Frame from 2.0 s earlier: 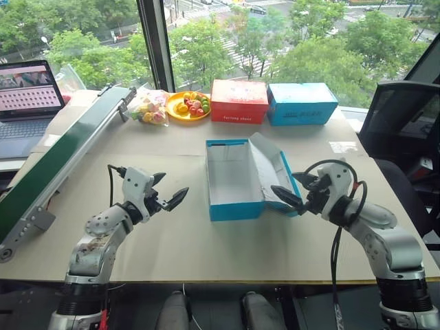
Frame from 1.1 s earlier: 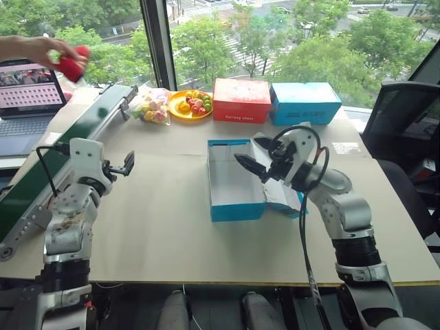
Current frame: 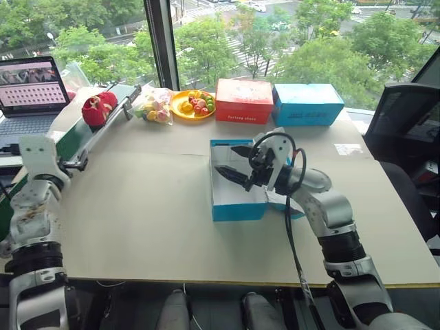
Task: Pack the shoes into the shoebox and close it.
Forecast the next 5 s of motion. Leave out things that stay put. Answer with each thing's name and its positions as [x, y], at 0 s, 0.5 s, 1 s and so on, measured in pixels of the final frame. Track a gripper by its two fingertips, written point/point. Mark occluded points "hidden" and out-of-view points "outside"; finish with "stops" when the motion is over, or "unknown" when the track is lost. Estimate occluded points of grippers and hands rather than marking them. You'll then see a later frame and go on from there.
red shoe: [100, 110] [82, 129] [58, 151] [54, 159] [126, 139] [213, 116] [241, 124] [240, 140] [236, 152] [233, 168] [248, 182]
left gripper: [48, 148]/[86, 149] [32, 160]/[71, 161] [32, 171]/[70, 173] [38, 172]/[65, 176] [107, 152]/[130, 158] [191, 131]/[209, 139] [217, 142]/[236, 148] [218, 156]/[236, 162] [194, 154]/[215, 164] [166, 154]/[189, 166] [166, 156]/[189, 169]
right gripper: [214, 167]/[230, 148] [210, 168]/[227, 148] [211, 179]/[225, 157] [213, 181]/[228, 158] [227, 159]/[238, 146] [243, 131]/[252, 131] [246, 134]/[254, 131] [251, 131]/[259, 129] [247, 143]/[253, 139] [241, 158]/[245, 151] [251, 174]/[251, 163]

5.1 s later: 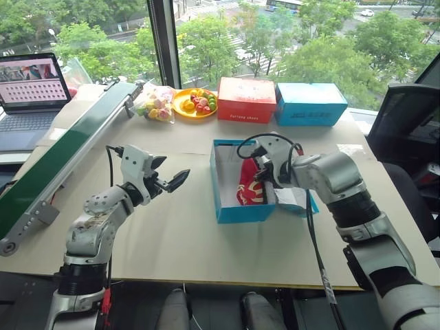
red shoe: hidden hidden [116, 84] [107, 101] [91, 116] [67, 137] [47, 155] [52, 150] [145, 96] [213, 103] [225, 107]
left gripper: [167, 157]/[190, 169] [144, 151]/[169, 164] [62, 153]/[98, 155] [47, 153]/[83, 154] [34, 148]/[70, 148] [27, 140]/[62, 140] [25, 152]/[52, 151] [39, 147]/[56, 147] [131, 98]/[144, 97] [201, 105]/[213, 104] [213, 109]/[226, 108]
right gripper: [254, 177]/[253, 165] [240, 158]/[245, 140] [203, 157]/[223, 139] [197, 158]/[216, 140] [200, 159]/[219, 141] [200, 158]/[220, 141] [201, 157]/[222, 141] [203, 149]/[222, 137] [208, 117]/[218, 115] [217, 103]/[226, 101] [221, 104]/[231, 103]

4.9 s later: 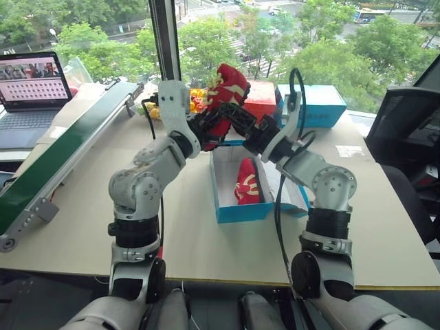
red shoe: [224, 107] [230, 109] [229, 104] [221, 134] [221, 162] [221, 173] [224, 178] [227, 181] [225, 181] [225, 181] [221, 181]
blue shoebox with hinged lid: [256, 180] [255, 180] [256, 180] [255, 180] [253, 180] [254, 180] [255, 180] [256, 180] [254, 180] [254, 178] [257, 170]
left gripper: [212, 109]/[225, 108] [217, 111]/[230, 110] [210, 107]/[228, 105] [156, 113]/[183, 124] [150, 123]/[178, 137] [154, 132]/[181, 148] [163, 145]/[185, 165] [175, 154]/[189, 176] [174, 147]/[182, 168] [168, 140]/[178, 165] [172, 147]/[179, 174]
right gripper: [220, 104]/[230, 102] [226, 105]/[234, 103] [233, 104]/[241, 103] [224, 132]/[231, 129] [224, 158]/[231, 154] [230, 163]/[237, 157] [244, 158]/[251, 150] [265, 192]/[273, 186] [276, 221]/[287, 213] [280, 205]/[288, 199] [303, 164]/[310, 158]

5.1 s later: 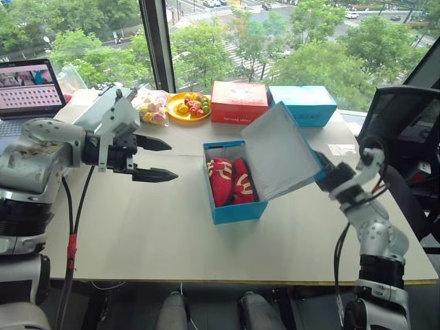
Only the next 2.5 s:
blue shoebox with hinged lid: [257, 168] [234, 179] [235, 181] [238, 182] stops
left gripper: [173, 148]/[179, 176] [166, 151]/[175, 179] [160, 159]/[171, 187] [162, 164]/[175, 191] [168, 164]/[183, 189] [155, 182]/[178, 197]
right gripper: [308, 155]/[315, 150] [252, 150]/[261, 148] [214, 166]/[221, 162] [217, 168]/[226, 161] [268, 172]/[285, 157] [296, 181]/[320, 179]

